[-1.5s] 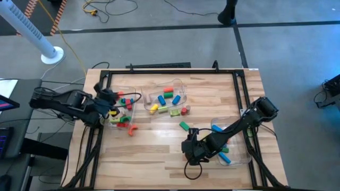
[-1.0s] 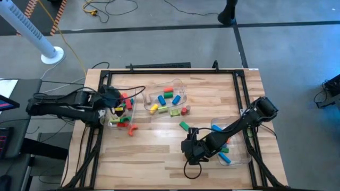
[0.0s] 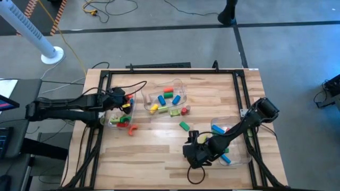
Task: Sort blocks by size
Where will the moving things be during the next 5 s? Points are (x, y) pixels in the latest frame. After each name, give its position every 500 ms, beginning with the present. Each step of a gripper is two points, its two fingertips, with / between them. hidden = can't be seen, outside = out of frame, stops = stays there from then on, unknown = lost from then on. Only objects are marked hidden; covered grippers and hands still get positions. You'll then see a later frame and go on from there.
orange block: (129, 98) hidden hidden hidden hidden hidden (129, 109) stops
robot's left gripper: (128, 97)/(129, 98) (125, 99)/(126, 99) (124, 98)/(126, 100) (124, 98)/(129, 101) (134, 99)/(138, 103) (144, 109)/(145, 114) (154, 124)/(154, 130) (158, 128)/(158, 134) (158, 129)/(158, 135) (158, 130)/(158, 136) (157, 132)/(157, 139)
robot's right gripper: (186, 153)/(185, 143) (186, 153)/(185, 143) (185, 153)/(185, 143) (185, 153)/(185, 142) (186, 153)/(185, 143) (195, 152)/(194, 142) (195, 151)/(195, 142) (195, 150)/(196, 142) (194, 151)/(195, 144) (192, 151)/(192, 146) (182, 148)/(181, 143)

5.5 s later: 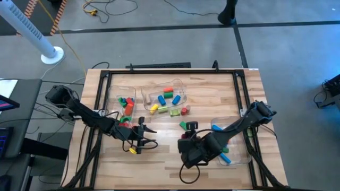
small red block: (184, 137) (196, 134) hidden hidden hidden hidden hidden hidden hidden hidden hidden
robot's right gripper: (184, 140)/(183, 134) (197, 135)/(197, 130) (204, 135)/(205, 130) (215, 132)/(216, 127) (219, 135)/(221, 130) (219, 137)/(221, 133) (220, 138)/(222, 133) (219, 139)/(222, 133) (219, 139)/(222, 133) (219, 138)/(221, 132) (213, 137)/(215, 131)

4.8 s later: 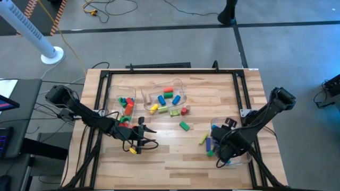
green cylinder: (210, 153) hidden hidden hidden hidden hidden hidden hidden hidden hidden (176, 150)
robot's right gripper: (216, 136)/(219, 130) (205, 145)/(206, 138) (204, 154)/(204, 147) (202, 160)/(201, 152) (206, 161)/(205, 153) (209, 159)/(207, 148) (212, 158)/(211, 147) (213, 155)/(212, 148) (210, 156)/(210, 150) (199, 157)/(199, 150) (184, 154)/(182, 147)

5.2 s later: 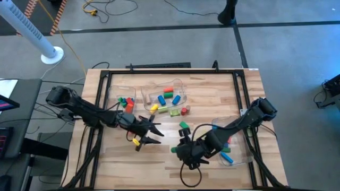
green cylinder: (176, 150) (173, 147) (172, 147) (172, 147) (171, 147) (169, 141) (164, 123) (159, 105) (157, 98) (157, 100) (157, 102)
robot's left gripper: (163, 137)/(161, 143) (171, 144)/(168, 150) (174, 147)/(171, 152) (174, 147)/(172, 152) (173, 148)/(171, 153) (171, 145)/(169, 149) (166, 109)/(166, 114) (156, 96)/(158, 100) (156, 97)/(157, 101) (155, 97)/(157, 102) (158, 95)/(159, 100)
robot's right gripper: (180, 152)/(178, 146) (176, 150)/(174, 143) (176, 150)/(174, 144) (175, 149)/(174, 143) (179, 149)/(177, 140) (185, 147)/(183, 138) (188, 151)/(187, 142) stops

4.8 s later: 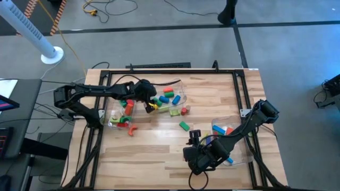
robot's left gripper: (155, 96)/(157, 101) (164, 97)/(165, 103) (163, 122)/(162, 128) (159, 139)/(156, 146) (156, 138)/(153, 144) (157, 138)/(155, 144) (158, 139)/(156, 146) (157, 140)/(155, 147) stops
robot's right gripper: (188, 152)/(187, 144) (188, 152)/(187, 143) (192, 150)/(191, 141) (193, 148)/(193, 140) (196, 144)/(196, 137) (198, 146)/(198, 138) (203, 142)/(203, 134) (183, 138)/(183, 130) (176, 124)/(177, 116) (175, 120)/(177, 113) (177, 120)/(180, 114)

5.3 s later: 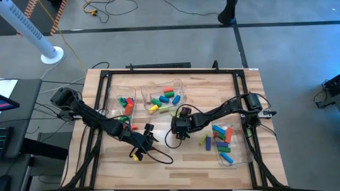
light green arch block: (175, 114) hidden hidden hidden hidden (174, 120) stops
robot's right gripper: (177, 125)/(179, 118) (172, 121)/(174, 114) (171, 120)/(174, 114) (172, 119)/(173, 117) (173, 125)/(173, 123) (176, 127)/(177, 125) (179, 129)/(181, 121) (178, 126)/(181, 118) (177, 126)/(180, 118) (177, 126)/(179, 120) (177, 129)/(179, 124)

